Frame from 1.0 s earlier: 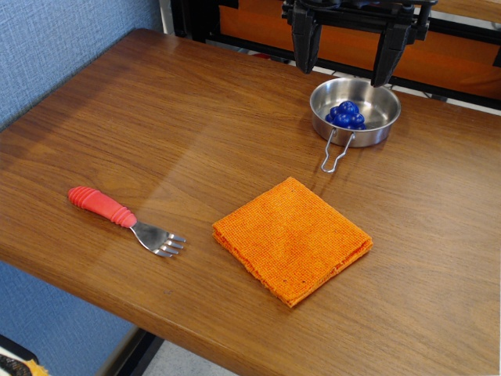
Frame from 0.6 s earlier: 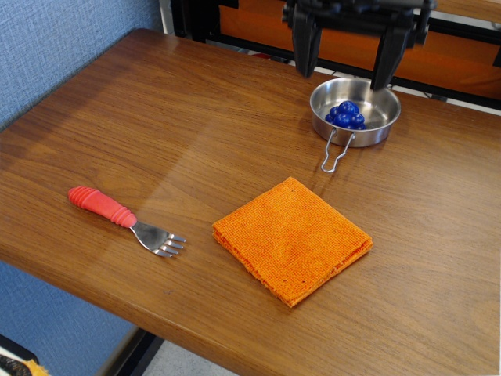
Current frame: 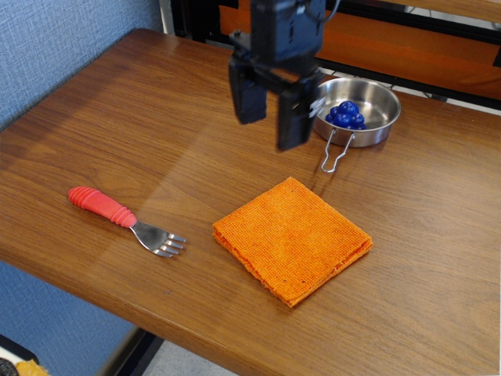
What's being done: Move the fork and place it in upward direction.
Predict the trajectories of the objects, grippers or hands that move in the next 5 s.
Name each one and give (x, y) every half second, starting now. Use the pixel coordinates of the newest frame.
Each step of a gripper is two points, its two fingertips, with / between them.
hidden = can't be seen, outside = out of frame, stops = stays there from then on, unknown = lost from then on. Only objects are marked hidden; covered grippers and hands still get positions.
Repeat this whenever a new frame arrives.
fork with red handle: (126, 222) (126, 222) (126, 222) (126, 222) (125, 222) (127, 214) (104, 184) (109, 143) (128, 113) (140, 103) (142, 102)
black robot gripper: (253, 121)/(293, 147) (164, 137)/(159, 178) (91, 157)/(75, 200) (108, 175)/(91, 214) (114, 197)/(96, 237) (112, 208)/(103, 227) (89, 183)/(86, 197) (93, 144)/(101, 156) (108, 117)/(129, 126) (121, 108)/(142, 116) (125, 107)/(146, 115)

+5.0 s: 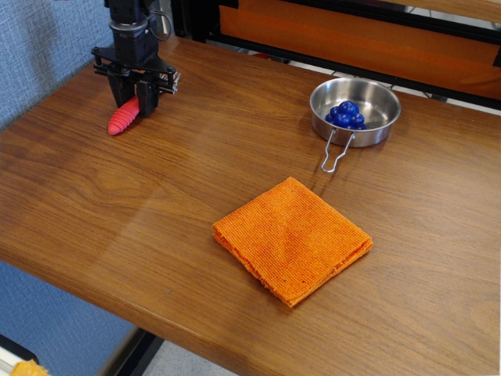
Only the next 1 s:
black robot gripper: (125, 107)/(146, 115) (112, 92)/(150, 102) (134, 65)/(178, 77)

